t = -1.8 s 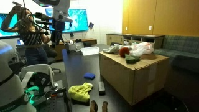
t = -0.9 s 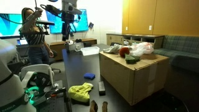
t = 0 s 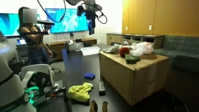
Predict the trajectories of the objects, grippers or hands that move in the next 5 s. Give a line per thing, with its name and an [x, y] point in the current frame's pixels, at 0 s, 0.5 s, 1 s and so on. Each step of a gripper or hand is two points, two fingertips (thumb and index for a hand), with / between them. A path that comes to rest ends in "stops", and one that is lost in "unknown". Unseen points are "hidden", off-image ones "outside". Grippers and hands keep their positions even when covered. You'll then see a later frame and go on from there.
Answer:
red plush radish with green leaves: [129, 56] [129, 56] [129, 56] [129, 56] [129, 56] [129, 56] [129, 56] [129, 56] [128, 58] [123, 69] [119, 80]
hand on the left: [49, 26]/[51, 26] [51, 28]/[53, 28] [49, 30]/[52, 30] [48, 32]/[51, 32] [48, 34]/[50, 34] [47, 36]/[50, 37] [47, 36]/[50, 37] [42, 34]/[45, 35] [32, 26]/[35, 27] [23, 25]/[26, 26] [16, 23]/[19, 25]
gripper: [93, 34]/[91, 35] [105, 35]/[101, 37] [112, 40]/[108, 41] [117, 45]/[114, 45] [121, 47]/[117, 47] [127, 51]/[122, 50] [129, 53]/[125, 52] [127, 54]/[126, 54] [126, 56]/[125, 55] [123, 61]/[123, 60] [121, 74]/[122, 73]

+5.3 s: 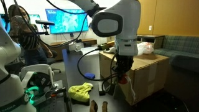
red plush radish with green leaves: [120, 86] [126, 85] [132, 83] [138, 107] [146, 107] stops
hand on the left: [16, 19]/[18, 20] [19, 17]/[22, 18] [16, 16]/[19, 18] [14, 15]/[17, 15] outside [46, 20]/[49, 19] [49, 24]/[52, 23] [53, 28]/[55, 27] [52, 32]/[54, 31] [50, 34]/[52, 34] [49, 36]/[51, 36]
gripper: [121, 79]/[122, 78] [130, 77]/[132, 76] [136, 76]/[141, 74] [129, 78]/[144, 72] [112, 69]/[125, 62] [97, 48]/[103, 45] [95, 36]/[97, 36] [105, 34]/[104, 34] [111, 40]/[108, 39] [114, 45]/[111, 44] [116, 50]/[113, 49]

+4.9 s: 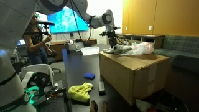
light grey cloth: [117, 49] [117, 49] [116, 49] [113, 47] [104, 44] [97, 47] [93, 51] [93, 58] [94, 65] stops
white plastic bag: [139, 49] [139, 49] [139, 49] [135, 49] [125, 48] [122, 47] [121, 47] stops
hand on the left: [49, 36]/[51, 35] [48, 35]/[51, 35] [48, 32]/[51, 32] [51, 30]/[53, 30] [53, 31]/[55, 31] [51, 31]/[54, 31] [49, 31]/[52, 30] [46, 30]/[49, 30] [43, 30]/[46, 29] [41, 29]/[44, 28] [39, 31]/[42, 31]
gripper: [116, 49]/[112, 48] [116, 52]/[113, 51] [114, 51]/[113, 51] [110, 45]/[109, 45] [101, 41]/[101, 41] [94, 42]/[94, 42] [95, 40]/[93, 41] [102, 35]/[97, 37] [114, 34]/[109, 37] [119, 39]/[115, 41] [122, 48]/[118, 47]

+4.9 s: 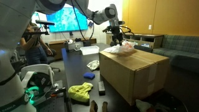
white plastic bag: [121, 47] [120, 49] [120, 50] [118, 49] [113, 48] [104, 50] [98, 51] [97, 50] [97, 54] [97, 58] [96, 63]
hand on the left: [38, 30]/[41, 30] [40, 34]/[43, 34] [40, 33]/[43, 33] [42, 30]/[45, 30] [45, 29]/[48, 29] [49, 30]/[51, 30] [50, 30]/[53, 30] [50, 30]/[52, 30] [43, 29]/[46, 29] [35, 28]/[38, 28] [26, 27]/[29, 27]
gripper: [121, 45]/[117, 46] [124, 54]/[119, 52] [123, 56]/[118, 54] [119, 54]/[118, 53] [113, 49]/[113, 48] [103, 42]/[102, 42] [98, 42]/[98, 42] [98, 41]/[97, 41] [100, 41]/[97, 40] [103, 39]/[99, 38] [106, 47]/[103, 45]

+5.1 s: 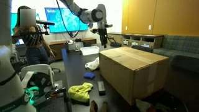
brown plush animal: [99, 110] [99, 110] [99, 110] [99, 110] [99, 110] [99, 110] [99, 110] [100, 110] [101, 110] [100, 92] [99, 73]
hand on the left: [25, 27]/[28, 27] [20, 18]/[22, 19] [15, 24]/[17, 25] [9, 28]/[12, 29] [5, 30]/[8, 31] outside outside outside outside outside outside
hand on the right: [54, 55]/[54, 57] [54, 55]/[54, 58] [54, 55]/[54, 58] [52, 55]/[52, 58] [51, 55]/[51, 58] [52, 55]/[51, 58] [52, 55]/[52, 58] [52, 55]/[51, 58] [51, 55]/[51, 58] stops
gripper: [106, 48]/[103, 46] [99, 54]/[100, 51] [88, 67]/[93, 62] [87, 80]/[93, 74] [89, 96]/[95, 88] outside/[96, 102] outside/[101, 110] outside outside [103, 110]/[103, 108] [95, 83]/[96, 82]

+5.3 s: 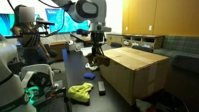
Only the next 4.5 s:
brown plush animal: [98, 60] [110, 50] [122, 42] [129, 43] [134, 52] [135, 55] stops
hand on the left: [39, 22]/[42, 21] [47, 27]/[49, 26] [54, 30]/[56, 30] [51, 29]/[53, 28] [37, 24]/[40, 25] [19, 18]/[22, 19] outside [4, 19]/[7, 20] [12, 25]/[16, 26] [16, 27]/[20, 27]
gripper: [96, 62]/[96, 61] [106, 45]/[106, 44] [121, 43]/[121, 42] [127, 44]/[127, 43] [128, 44]/[128, 41] [127, 50]/[127, 45] [126, 59]/[129, 50] [110, 73]/[119, 62] [101, 87]/[110, 76] [95, 87]/[100, 78]

